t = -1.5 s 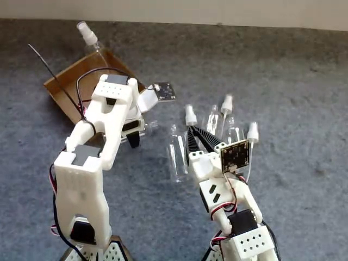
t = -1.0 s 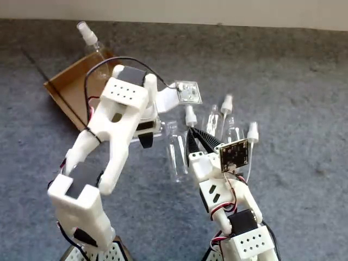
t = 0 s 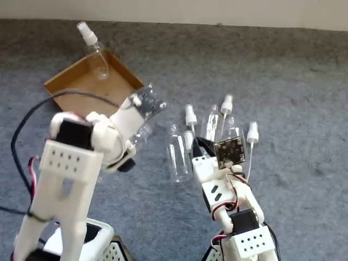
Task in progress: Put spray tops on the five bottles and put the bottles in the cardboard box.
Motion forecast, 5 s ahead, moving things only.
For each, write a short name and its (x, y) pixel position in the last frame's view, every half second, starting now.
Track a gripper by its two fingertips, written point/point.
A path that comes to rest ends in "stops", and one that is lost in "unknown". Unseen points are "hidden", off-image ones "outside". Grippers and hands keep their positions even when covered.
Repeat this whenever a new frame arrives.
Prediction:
clear plastic bottle: (123, 153) (120, 150) (116, 147) (113, 144) (110, 143) (109, 142) (110, 142) (116, 144) (122, 145) (134, 148) (149, 152)
white spray top with tube: (194, 130) (194, 130) (194, 130) (194, 130) (194, 130) (194, 130) (197, 129) (201, 113) (204, 95) (207, 86) (212, 83)
left gripper: (110, 141)/(133, 165) (107, 140)/(134, 158) (105, 139)/(134, 150) (102, 138)/(134, 144) (99, 137)/(131, 141) (98, 136)/(130, 140) (98, 136)/(131, 141) (105, 137)/(137, 144) (111, 137)/(142, 145) (122, 139)/(153, 151) (135, 142)/(167, 156)
right gripper: (194, 138)/(197, 137) (191, 130)/(199, 128) (189, 122)/(200, 120) (186, 116)/(201, 113) (182, 118)/(200, 115) (181, 120)/(199, 116) (187, 116)/(201, 113) (193, 96)/(205, 94) (197, 77)/(209, 75) (198, 70)/(212, 68) (203, 68)/(218, 66)

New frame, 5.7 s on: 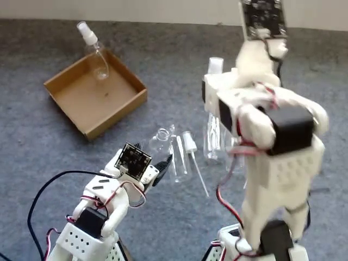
clear plastic bottle: (154, 152) (159, 155) (168, 161) stops
white spray top with tube: (214, 94) (218, 108) (215, 104) (214, 97) (209, 97) (209, 97) (209, 96) (212, 96) (215, 101) (203, 110) (189, 121)
left gripper: (139, 143)/(172, 154) (145, 146)/(177, 159) (154, 150)/(185, 166) stops
right gripper: (205, 79)/(221, 77) (213, 92)/(229, 91) (215, 90)/(231, 91) (220, 86)/(235, 89) (215, 84)/(228, 87) (214, 85)/(228, 88) (214, 83)/(228, 86) (217, 84)/(232, 87) (221, 91)/(236, 93) (207, 101)/(222, 102) (192, 113)/(209, 112)

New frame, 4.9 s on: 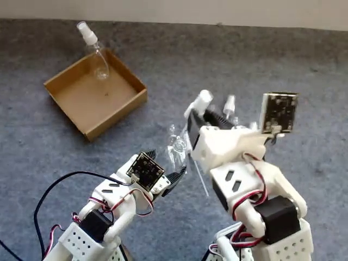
clear plastic bottle: (169, 162) (167, 158) (167, 157) (167, 157) (166, 157) (166, 157) (162, 152) (140, 133) (139, 117) (146, 106) (165, 102)
white spray top with tube: (190, 119) (182, 133) (179, 140) (179, 140) (177, 138) (177, 140) (171, 134) (146, 109) (146, 91) (154, 79) (173, 76)
left gripper: (155, 150)/(186, 166) (153, 147)/(185, 163) (153, 147)/(185, 162) (153, 147)/(185, 162) (152, 146)/(184, 162) (153, 146)/(185, 162) (146, 142)/(179, 155) (125, 122)/(162, 128) (123, 104)/(162, 112) (130, 93)/(170, 102) (150, 90)/(188, 99)
right gripper: (192, 109)/(207, 110) (191, 126)/(220, 123) (214, 120)/(234, 119) (219, 114)/(223, 113) (190, 124)/(194, 123) (192, 123)/(196, 122) (195, 132)/(199, 131) (192, 138)/(196, 137) (189, 140)/(192, 138) (184, 141)/(187, 140) (176, 142)/(180, 140)

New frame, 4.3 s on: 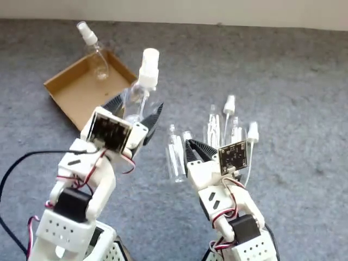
clear plastic bottle: (138, 107) (157, 103) (176, 99) (184, 106) (182, 117) (175, 122) (156, 115) (100, 95) (74, 83) (65, 74) (64, 74)
white spray top with tube: (146, 80) (165, 77) (184, 74) (190, 83) (184, 100) (167, 113) (147, 105) (88, 88) (60, 69) (54, 57) (54, 59)
left gripper: (122, 94)/(163, 103) (142, 91)/(181, 100) (162, 88)/(199, 97) (170, 94)/(208, 104) (168, 106)/(207, 116) (158, 112)/(198, 121) (138, 106)/(177, 112) (81, 91)/(119, 87) (56, 80)/(91, 74) (51, 73)/(81, 67) (50, 74)/(79, 68)
right gripper: (186, 140)/(190, 139) (179, 141)/(183, 140) (172, 143)/(176, 141) (171, 141)/(175, 140) (174, 139)/(178, 138) stops

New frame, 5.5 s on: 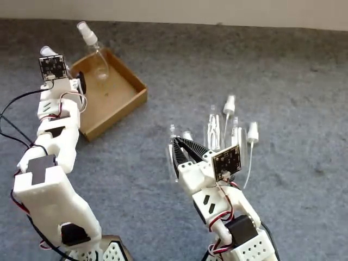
white spray top with tube: (58, 63) (68, 59) (79, 56) (83, 56) (83, 56) (81, 54) stops
clear bottle with white spray top: (95, 52) (95, 52) (95, 52) (95, 52) (92, 51) (88, 47) (90, 47) stops
left gripper: (53, 76)/(81, 72) (53, 75)/(82, 71) (52, 74)/(83, 69) (55, 80)/(85, 77) (59, 83)/(85, 80) (60, 82)/(83, 79) (58, 83)/(83, 79) (62, 89)/(91, 87) (73, 99)/(104, 100) (83, 110)/(118, 113) (114, 126)/(151, 136)
right gripper: (173, 138)/(177, 137) (173, 138)/(177, 137) (173, 138)/(177, 137) (173, 138)/(177, 136) (173, 138)/(177, 136) (174, 138)/(178, 136) (174, 138)/(178, 136) (182, 135)/(186, 134) (197, 131)/(201, 130) (212, 127)/(215, 126) (241, 141)/(244, 140)

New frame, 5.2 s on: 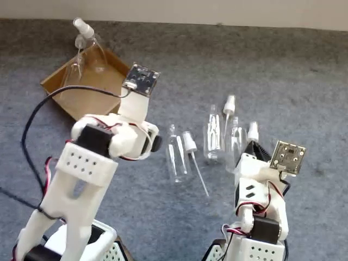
clear plastic bottle: (177, 155) (177, 155) (177, 155) (172, 155) (164, 156) (164, 156) (158, 152) (155, 138) (153, 121) (130, 130) (105, 142)
left gripper: (124, 129)/(161, 139) (153, 138)/(188, 149) (160, 148)/(193, 158) (155, 149)/(188, 158) (152, 155)/(178, 161) (152, 155)/(177, 161) (147, 150)/(170, 159) (144, 133)/(169, 143) (141, 113)/(171, 122) (117, 123)/(151, 129) (91, 136)/(127, 140)
right gripper: (251, 141)/(254, 141) (249, 143)/(253, 143) (249, 143)/(252, 143) (249, 143)/(252, 143) (249, 143)/(252, 143) (249, 143)/(252, 143) (249, 143)/(252, 143) (249, 143)/(252, 143) (249, 143)/(252, 143) (247, 144)/(250, 144) (239, 150)/(243, 149)

